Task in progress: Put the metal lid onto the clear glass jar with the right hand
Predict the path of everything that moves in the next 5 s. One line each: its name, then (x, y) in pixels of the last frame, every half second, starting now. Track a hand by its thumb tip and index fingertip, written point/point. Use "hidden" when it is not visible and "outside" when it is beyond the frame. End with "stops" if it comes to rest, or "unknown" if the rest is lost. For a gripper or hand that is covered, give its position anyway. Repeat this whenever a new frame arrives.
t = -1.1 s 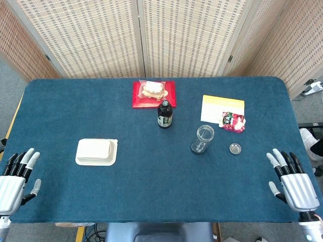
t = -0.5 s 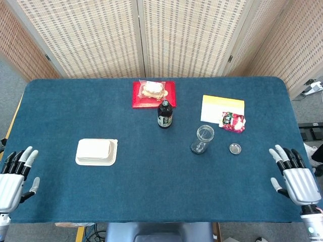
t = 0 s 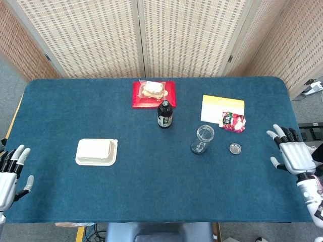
round metal lid: (235, 149) (235, 149) (235, 149) (235, 149) (235, 149) (235, 149) (232, 148) (230, 139) (218, 131) (207, 132) (205, 133)
left robot hand: (31, 176)/(29, 149) (27, 176)/(23, 148) (23, 176)/(17, 149) (22, 176)/(17, 149) (21, 176)/(15, 149) (19, 177)/(13, 149) (20, 177)/(13, 150) (22, 177)/(16, 149) (17, 176)/(10, 149) (13, 177)/(4, 149) (12, 177)/(3, 149)
right robot hand: (272, 158)/(268, 132) (255, 149)/(252, 136) (246, 151)/(244, 144) (243, 151)/(241, 144) (239, 151)/(238, 145) (235, 151)/(235, 146) (233, 149)/(233, 144) (231, 140)/(231, 135) (215, 133)/(214, 128) (209, 133)/(208, 128) (211, 132)/(210, 127)

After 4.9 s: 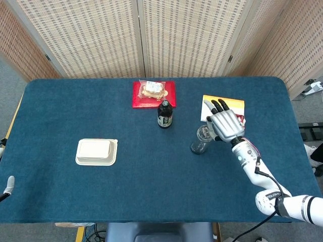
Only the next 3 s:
left robot hand: (12, 177)/(3, 149) (13, 176)/(3, 149) (13, 176)/(4, 148) (14, 176)/(5, 148) (13, 176)/(4, 149) (14, 176)/(5, 148) (17, 176)/(10, 149)
right robot hand: (210, 133)/(210, 129) (211, 130)/(209, 124) (212, 136)/(208, 125) (214, 143)/(209, 129) (214, 145)/(208, 131) (212, 144)/(207, 130) (227, 150)/(218, 122)

